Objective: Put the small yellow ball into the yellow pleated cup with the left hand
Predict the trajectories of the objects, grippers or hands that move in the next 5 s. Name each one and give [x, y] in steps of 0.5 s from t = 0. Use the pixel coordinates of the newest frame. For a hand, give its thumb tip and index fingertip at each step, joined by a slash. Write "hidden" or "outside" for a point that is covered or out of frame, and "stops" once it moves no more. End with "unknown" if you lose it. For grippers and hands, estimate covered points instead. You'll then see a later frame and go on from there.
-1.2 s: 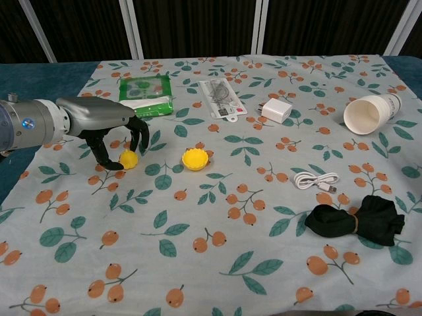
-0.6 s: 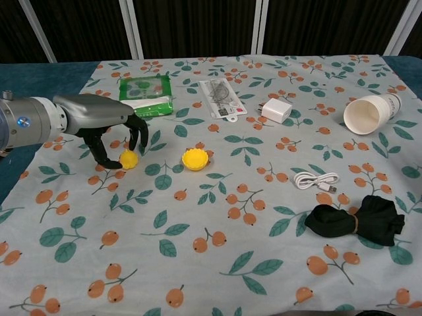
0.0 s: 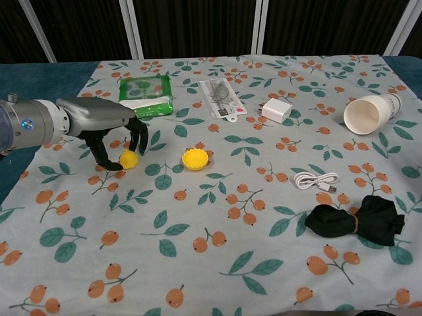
small yellow ball: [129, 159] [125, 162] [124, 160] [148, 148] [178, 134] [193, 151] [195, 154] stops
left robot hand: [121, 168]/[132, 151] [122, 172]/[131, 155] [122, 170]/[128, 153] [148, 158]/[151, 141] [179, 144]/[181, 127] [193, 161]/[196, 144] [192, 162]/[200, 143] [185, 151]/[203, 121] [178, 131]/[201, 93] outside outside

